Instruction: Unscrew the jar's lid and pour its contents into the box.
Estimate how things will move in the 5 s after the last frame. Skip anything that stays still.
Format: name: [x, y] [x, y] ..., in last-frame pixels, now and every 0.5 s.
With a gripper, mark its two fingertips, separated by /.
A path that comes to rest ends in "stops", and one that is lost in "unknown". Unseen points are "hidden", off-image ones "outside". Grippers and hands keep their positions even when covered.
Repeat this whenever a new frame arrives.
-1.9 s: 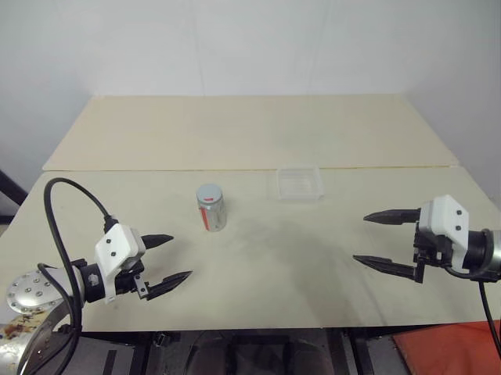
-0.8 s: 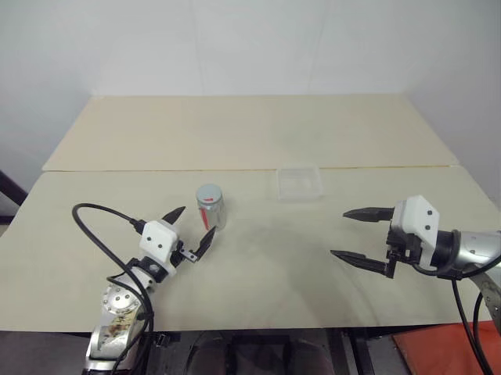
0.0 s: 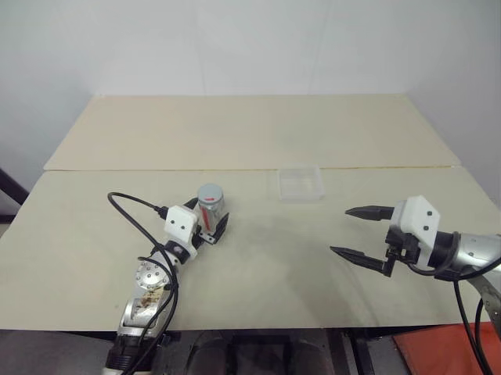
silver jar with red stripe: [212, 209] [211, 209] [220, 206] [230, 204] [241, 204] [244, 205] [248, 206] [249, 211] [253, 216] [254, 218] [261, 219]
gray lid with red mark: [209, 194] [207, 192] [218, 190] [229, 188] [242, 189] [245, 190] [248, 192] [251, 197] [255, 204] [257, 207] [263, 207]
left gripper: [200, 196]/[229, 213] [204, 198]/[223, 207] [214, 198]/[233, 208] [224, 197]/[243, 209] [236, 197]/[253, 212] [239, 198]/[256, 214] [242, 198]/[259, 216] [245, 202]/[261, 222] [250, 207]/[268, 226] [252, 208]/[269, 227] [258, 209]/[276, 229]
right gripper: [344, 212]/[330, 247] [348, 213]/[332, 248] [317, 196]/[297, 226] [287, 179]/[261, 205] [259, 166]/[229, 189] [257, 172]/[231, 193] [254, 178]/[232, 196] [252, 184]/[236, 206] [247, 191]/[249, 218] [245, 194]/[254, 222] [257, 162]/[254, 208]

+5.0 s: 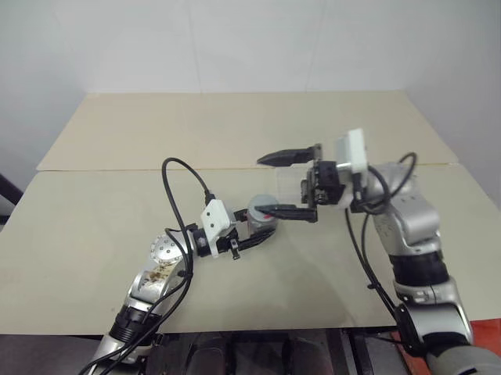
gray lid with red mark: [263, 207] [264, 201] [263, 198] [263, 196] [263, 196] [267, 200] [268, 205] stops
right gripper: [257, 162]/[254, 208] [279, 159]/[243, 180] [269, 171]/[236, 195] [271, 176]/[238, 196] [266, 179]/[240, 195] [261, 183]/[246, 206] [251, 193]/[256, 221] [250, 191]/[260, 227] [283, 170]/[282, 209] [265, 172]/[246, 209] [268, 180]/[247, 212]

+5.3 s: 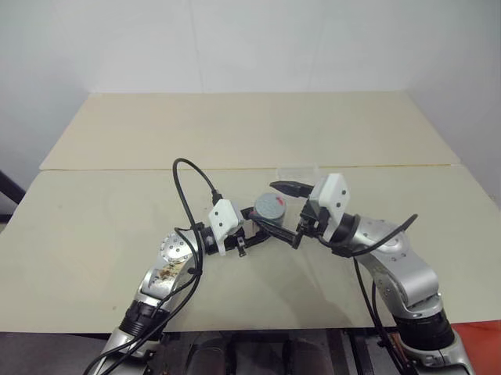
silver jar with red stripe: [268, 216] [265, 214] [263, 215] [264, 216] [262, 214] [258, 213] [259, 213] stops
right gripper: [269, 184]/[248, 214] [283, 184]/[262, 215] [297, 189]/[278, 220] [286, 191]/[268, 224] [273, 182]/[255, 215] [290, 181]/[271, 211] [292, 182]/[271, 211] [283, 185]/[262, 216] [272, 186]/[252, 218] [267, 186]/[249, 215] [266, 190]/[251, 215]

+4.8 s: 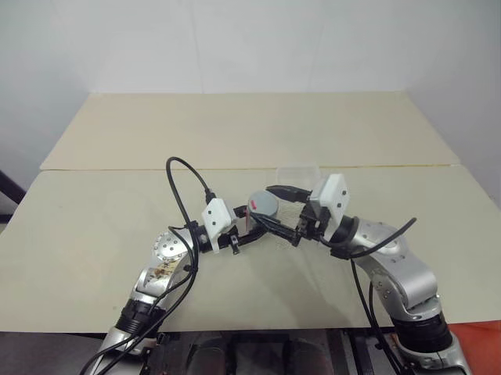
silver jar with red stripe: [261, 214] [264, 217] [265, 220] [263, 222] [264, 221] [263, 217] [264, 188] [270, 157] [280, 144] [279, 139] [255, 154]
gray lid with red mark: [263, 204] [266, 208] [276, 209] [312, 197] [344, 241] [350, 255] [353, 258] stops
left gripper: [256, 205]/[273, 224] [259, 207]/[276, 228] [261, 210]/[277, 231] [259, 214]/[275, 235] [260, 213]/[275, 234] [258, 208]/[274, 227] [260, 178]/[274, 194] [270, 148]/[275, 163] [284, 134]/[282, 150] [281, 126]/[282, 144] [251, 147]/[264, 158]
right gripper: [265, 188]/[250, 213] [267, 192]/[254, 218] [276, 194]/[264, 219] [315, 185]/[298, 203] [348, 232]/[329, 244] [357, 243]/[334, 254] [354, 218]/[327, 231] [353, 198]/[324, 211] [355, 199]/[326, 211] [358, 199]/[326, 212] [347, 203]/[318, 215]

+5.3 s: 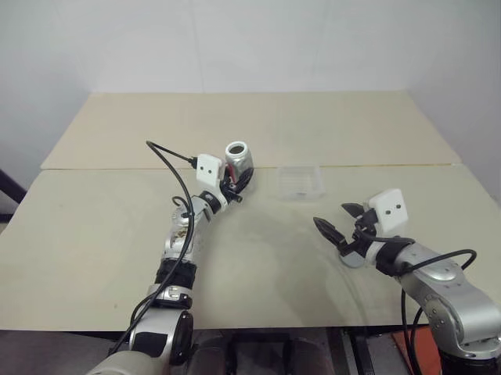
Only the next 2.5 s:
silver jar with red stripe: [240, 162] [234, 176] [233, 181] stops
left gripper: [233, 160]/[254, 167] [225, 178]/[245, 183] [220, 187]/[244, 195] [210, 195]/[236, 204] [183, 199]/[203, 227] [181, 213]/[193, 248]
right gripper: [341, 205]/[313, 217] [341, 204]/[313, 216] [342, 204]/[313, 217] [333, 205]/[307, 221] [354, 208]/[333, 236] [386, 206]/[369, 241]

